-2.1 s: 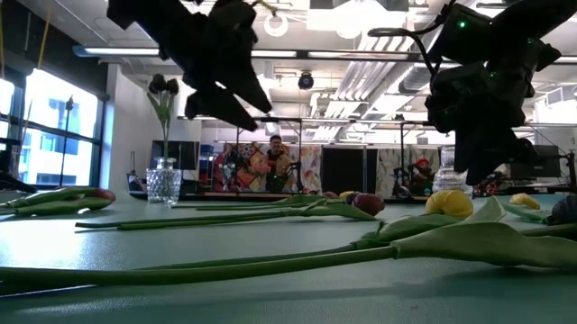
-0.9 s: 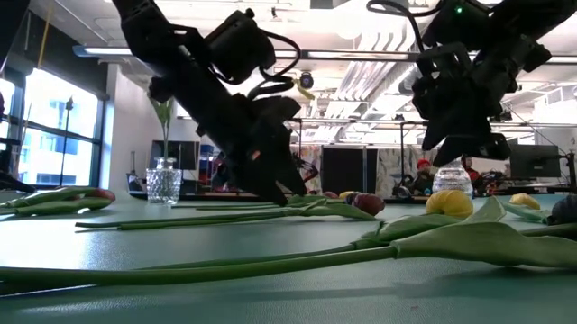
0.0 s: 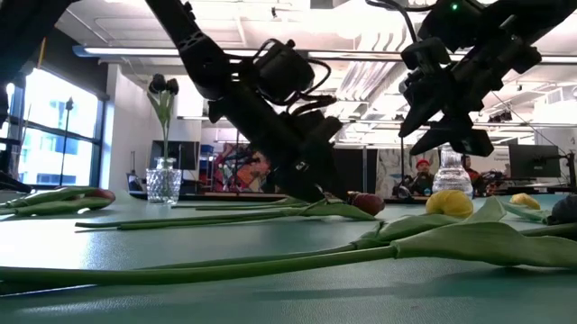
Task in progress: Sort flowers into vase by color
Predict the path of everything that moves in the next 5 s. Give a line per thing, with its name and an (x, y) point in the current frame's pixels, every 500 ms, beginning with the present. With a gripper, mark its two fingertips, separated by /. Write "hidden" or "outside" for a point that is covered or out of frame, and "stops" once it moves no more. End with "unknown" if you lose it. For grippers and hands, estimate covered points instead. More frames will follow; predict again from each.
black tulip with bare stem: (245, 216) (245, 216) (258, 182) (271, 149) (274, 117) (240, 98) (206, 90) (183, 85) (176, 83) (180, 86) (182, 90)
red tulip: (290, 212) (290, 212) (283, 212) (275, 212) (269, 212) stops
robot's left gripper: (328, 208)/(344, 200) (324, 219)/(337, 215) (327, 217)/(329, 217) (333, 165)/(333, 165) (310, 104)/(310, 104) (273, 80)/(273, 80) (226, 58)/(226, 58) (194, 53)/(194, 53) (187, 49)/(187, 49) (193, 56)/(193, 56) (189, 51)/(189, 51)
robot's right gripper: (402, 139)/(412, 153) (401, 140)/(410, 153) (401, 140)/(410, 154) (401, 140)/(410, 154) (401, 140)/(410, 154) (401, 140)/(410, 153) (398, 141)/(409, 154) (395, 138)/(405, 152) (393, 139)/(403, 153) (389, 137)/(399, 150) (389, 137)/(399, 150)

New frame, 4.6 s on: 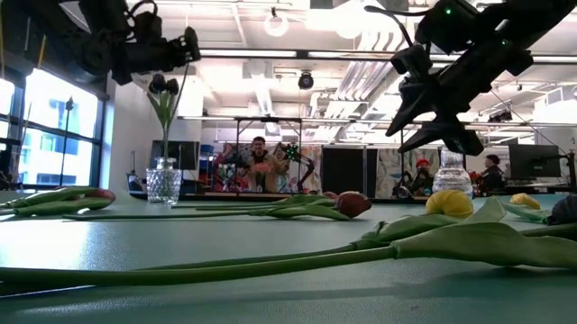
black tulip with bare stem: (181, 87) (183, 91) (182, 107) (181, 119) stops
black tulip with leaves and curved stem: (383, 252) (383, 252) (383, 252) (383, 252) (383, 252) (383, 252) (383, 252) (383, 252) (383, 252) (383, 252) (398, 260)
robot's left gripper: (192, 53)/(192, 53) (192, 55)/(192, 55) (193, 80)/(194, 80) (186, 91)/(196, 87) (191, 83)/(201, 79) (214, 67)/(219, 62) (261, 29)/(257, 7) (331, 18)/outside (375, 168)/(394, 128) (359, 231)/(378, 212) (408, 308)/(442, 307)
robot's right gripper: (389, 137)/(399, 150) (389, 137)/(399, 150) (389, 137)/(399, 150) (383, 131)/(393, 145) (397, 146)/(409, 158) (412, 141)/(422, 156) (414, 148)/(423, 161) (432, 158)/(440, 170) (445, 164)/(453, 176) (459, 164)/(467, 177) (469, 162)/(478, 175)

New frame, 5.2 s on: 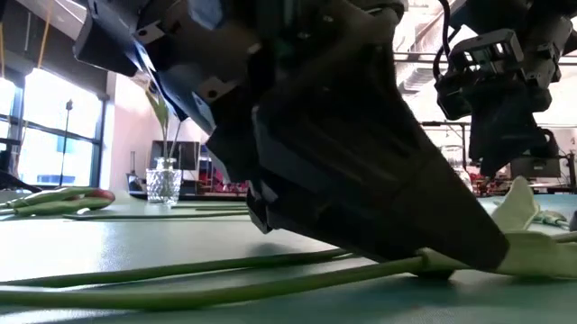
black tulip with leaves and curved stem: (408, 265) (419, 263) (414, 108) (368, 25) (310, 8) (282, 18) (295, 26) (298, 23) (299, 19) (301, 15) (282, 17)
robot's left gripper: outside outside (441, 106)/(441, 106) (352, 19)/(352, 19) outside outside outside outside outside outside outside
robot's right gripper: (474, 161)/(483, 175) (480, 160)/(489, 174) (484, 163)/(491, 177) (447, 158)/(453, 167) (374, 12)/(373, 31) (339, 12)/(339, 28) outside/(323, 14) (318, 7)/(318, 8) (336, 17)/(336, 18) (364, 26)/(364, 26) (385, 19)/(387, 34)

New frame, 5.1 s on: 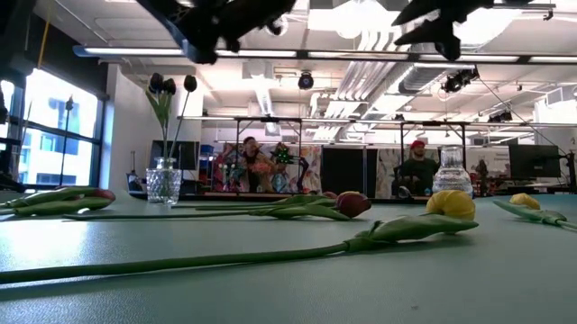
black tulip with leaves and curved stem: (275, 18) (215, 56) (203, 81) (204, 84) (232, 56) (260, 38) (272, 40) (288, 57) (296, 65) (300, 69) (303, 73)
robot's left gripper: outside (218, 45)/(218, 45) (210, 65)/(210, 65) (199, 90)/(199, 90) (247, 44)/(247, 44) (269, 29)/(269, 29) (277, 34)/(277, 34) (280, 70)/(280, 67) (294, 78)/(296, 63) (309, 76)/(310, 62) (313, 66)/(313, 66)
robot's right gripper: (392, 27)/(395, 41) (392, 37)/(396, 50) (388, 37)/(391, 50) (384, 31)/(386, 43) (335, 21)/(338, 36) outside/(321, 3) outside/(301, 5) (297, 11)/(297, 12) (307, 17)/(307, 17) (307, 18)/(307, 18) (310, 23)/(310, 24)

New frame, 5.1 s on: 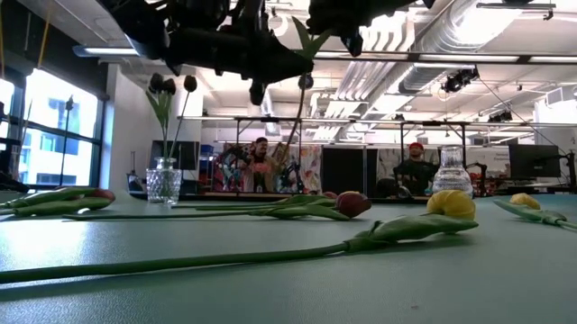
black tulip with bare stem: (180, 121) (180, 121) (180, 121) (171, 121) (165, 121) (162, 120) stops
black tulip with leaves and curved stem: (304, 74) (237, 76) (186, 81) (175, 97) (173, 121) (180, 118) (189, 117) (200, 126) (199, 125) (191, 126) (187, 127)
robot's left gripper: (313, 69)/(313, 69) (247, 81)/(247, 81) (190, 81)/(190, 81) (178, 97)/(178, 97) (175, 116)/(179, 116) (182, 98)/(194, 94) (175, 70)/(187, 67) (183, 51)/(193, 47) (216, 92)/(225, 89) (216, 124)/(228, 125) (181, 104)/(195, 107)
robot's right gripper: (310, 24)/(310, 29) (339, 19)/(347, 33) (345, 25)/(352, 37) (347, 30)/(355, 41) (348, 32)/(356, 43) (369, 65)/(380, 74) (408, 131)/(426, 139) (458, 167)/(482, 171) (492, 169)/(520, 170) (471, 166)/(500, 170) (459, 164)/(487, 169)

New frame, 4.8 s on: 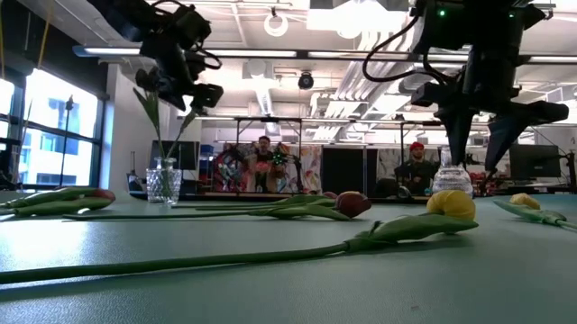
yellow tulip: (537, 214) (537, 214) (537, 214) (532, 215) (526, 216) (510, 210) (457, 167) (430, 104) (444, 70) (444, 71) (434, 75)
robot's left gripper: (187, 109)/(201, 113) (174, 94)/(189, 98) (198, 62)/(210, 59) (261, 88)/(271, 80) (265, 99)/(275, 93) (258, 103)/(267, 98) (260, 114)/(268, 107) (263, 116)/(271, 110) (262, 118)/(270, 111) (266, 131)/(274, 124) (268, 134)/(276, 127)
robot's right gripper: (458, 164)/(486, 169) (464, 164)/(493, 169) (525, 175)/(560, 173) (506, 203)/(527, 204) (490, 207)/(505, 209) (505, 217)/(507, 218) (428, 161)/(428, 161) (415, 78)/(415, 78) (434, 35)/(434, 35) (437, 34)/(437, 34) (426, 44)/(426, 44)

